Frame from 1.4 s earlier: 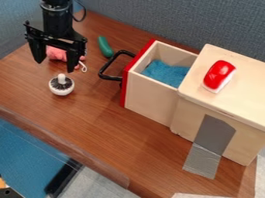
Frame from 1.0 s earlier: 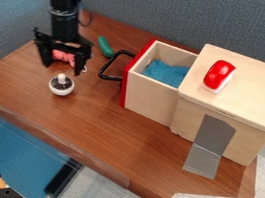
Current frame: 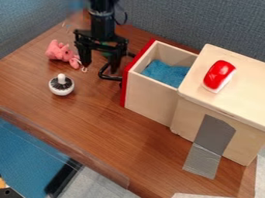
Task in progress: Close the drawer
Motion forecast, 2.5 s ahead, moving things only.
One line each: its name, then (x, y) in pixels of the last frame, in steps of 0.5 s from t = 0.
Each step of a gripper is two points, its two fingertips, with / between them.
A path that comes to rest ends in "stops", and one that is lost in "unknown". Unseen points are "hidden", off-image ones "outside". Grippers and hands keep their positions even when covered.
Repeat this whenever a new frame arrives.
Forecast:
wooden drawer with red front: (155, 81) (155, 81) (165, 85) (181, 91) (197, 97) (210, 102)
black gripper: (86, 67)/(113, 74) (97, 72)/(108, 75) (108, 78)/(114, 80) (121, 82)/(130, 84) (134, 85)/(146, 89) (145, 88)/(159, 93)

